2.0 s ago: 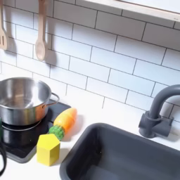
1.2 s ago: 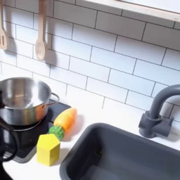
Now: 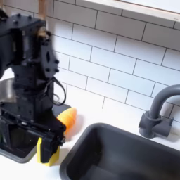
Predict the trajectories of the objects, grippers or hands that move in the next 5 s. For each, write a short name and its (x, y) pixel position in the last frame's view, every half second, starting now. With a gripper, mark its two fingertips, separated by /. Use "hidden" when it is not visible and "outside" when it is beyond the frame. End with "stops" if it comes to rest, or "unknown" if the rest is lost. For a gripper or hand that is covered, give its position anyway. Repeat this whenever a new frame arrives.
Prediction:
yellow pentagonal block: (48, 150) (48, 150) (47, 151) (45, 153) (45, 153) (45, 153) (46, 152) (47, 151) (50, 150) (53, 149) (53, 149)
gripper: (21, 144)/(48, 155) (36, 141)/(61, 152) (43, 142)/(66, 153) (31, 150)/(54, 160) (32, 147)/(55, 157) (32, 145)/(55, 154) (27, 143)/(51, 153) (28, 148)/(51, 157) (32, 150)/(55, 158) (41, 149)/(65, 157) (39, 148)/(65, 154)

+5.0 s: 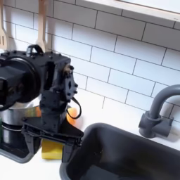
yellow pentagonal block: (53, 149) (51, 148) (50, 148) (50, 147) (50, 147) (51, 146) stops
gripper: (39, 148)/(65, 154) (35, 146)/(60, 152) (36, 145)/(61, 150) (33, 149)/(59, 153) (34, 147)/(59, 151) (29, 142)/(53, 147) (29, 143)/(53, 148) (31, 142)/(55, 147) (37, 133)/(59, 141) (36, 134)/(58, 142) (35, 140)/(57, 149)

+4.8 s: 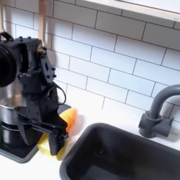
yellow pentagonal block: (52, 146) (52, 145) (52, 145) (55, 144) (55, 144) (55, 145) (55, 146) (53, 147) (49, 140) (34, 119) (23, 98)
gripper: (35, 140)/(57, 148) (35, 141)/(56, 149) (40, 140)/(61, 148) (43, 137)/(64, 146) (44, 136)/(66, 145) (45, 142)/(67, 151) (46, 142)/(67, 151) (45, 141)/(64, 149) (43, 142)/(61, 149) (28, 116)/(47, 122) (15, 97)/(34, 101)

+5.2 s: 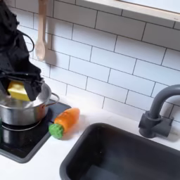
yellow pentagonal block: (20, 91) (10, 84) (2, 84) (2, 84) (4, 89) (8, 97) (13, 104) (21, 107) stops
gripper: (15, 90)/(33, 94) (5, 82)/(23, 84) outside/(12, 87) outside/(14, 84) outside/(16, 90) (3, 96)/(20, 98) (2, 98)/(22, 100) (2, 96)/(24, 97) (5, 82)/(27, 85) (20, 86)/(43, 90) (40, 101)/(63, 107)

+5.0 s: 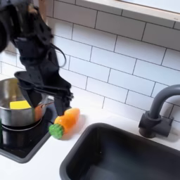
orange toy carrot: (65, 123) (65, 123) (65, 123) (65, 123) (65, 123) (65, 123) (65, 124) (66, 124) (52, 115) (35, 104) (18, 93)
gripper: (40, 101)/(63, 107) (55, 113)/(77, 119) (48, 119)/(69, 125) (42, 121)/(63, 127) (47, 117)/(67, 122) (58, 115)/(77, 121) (60, 119)/(78, 125) (61, 121)/(75, 126) (58, 107)/(73, 111) (36, 94)/(52, 96) (14, 89)/(31, 90)

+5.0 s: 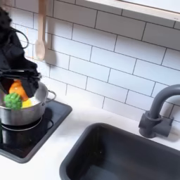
orange toy carrot: (18, 93) (11, 90) (3, 88) (4, 88) (9, 90) (10, 95) (8, 101) stops
gripper: (14, 89)/(31, 90) outside/(13, 88) outside/(7, 86) outside/(5, 78) (4, 87)/(19, 86) (4, 90)/(25, 89) (3, 78)/(25, 78) (1, 75)/(23, 75) (1, 75)/(23, 75) outside/(21, 75) outside/(20, 91)

